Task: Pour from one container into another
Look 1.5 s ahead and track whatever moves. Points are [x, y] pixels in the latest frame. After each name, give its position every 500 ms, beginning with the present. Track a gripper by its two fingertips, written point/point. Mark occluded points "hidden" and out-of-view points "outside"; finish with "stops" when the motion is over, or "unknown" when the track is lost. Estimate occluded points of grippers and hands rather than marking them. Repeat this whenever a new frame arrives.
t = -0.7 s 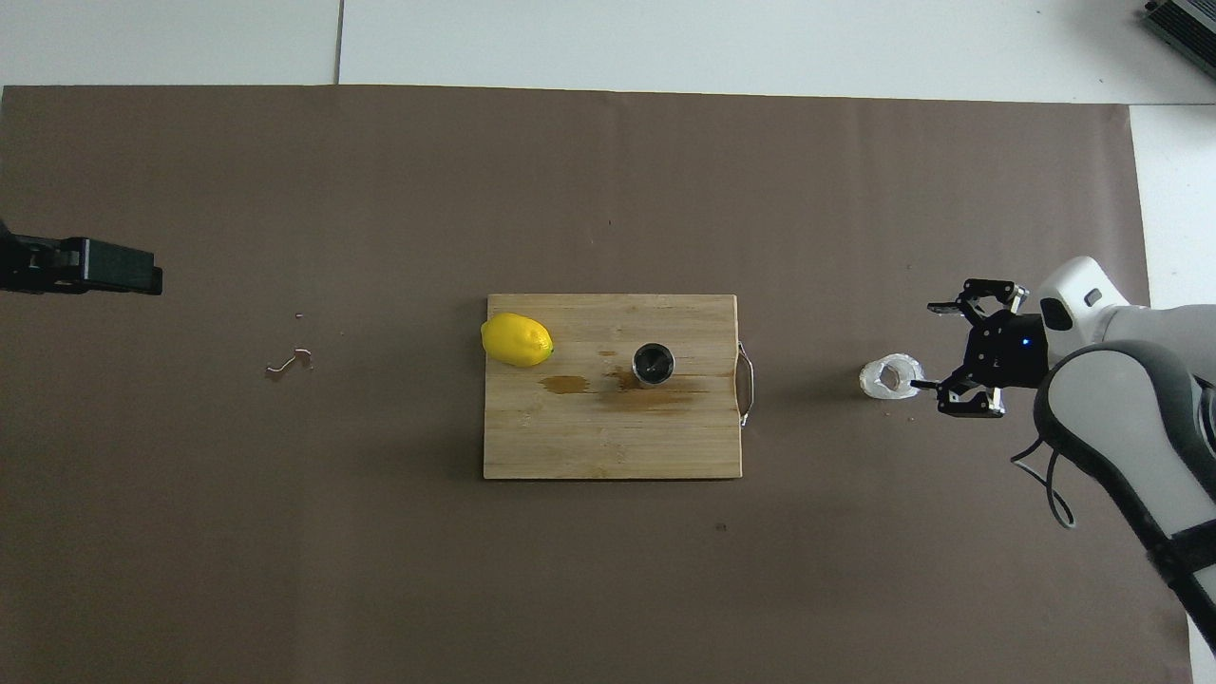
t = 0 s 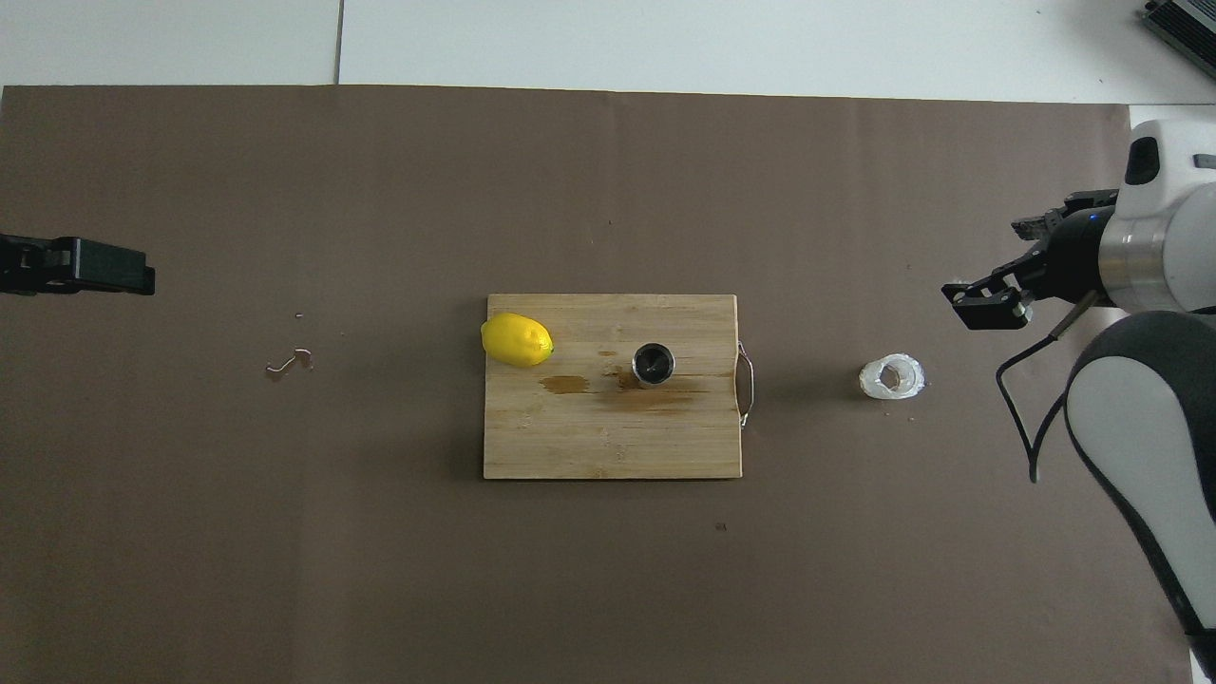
robot's left gripper: [129, 278]/[16, 281] [127, 301]/[15, 306] [131, 315]/[19, 321] [155, 341]/[44, 343]
robot's right gripper: [1029, 233]/[952, 281] [1080, 289]/[983, 293] [1094, 336]/[993, 333] [1106, 339]/[1003, 333]

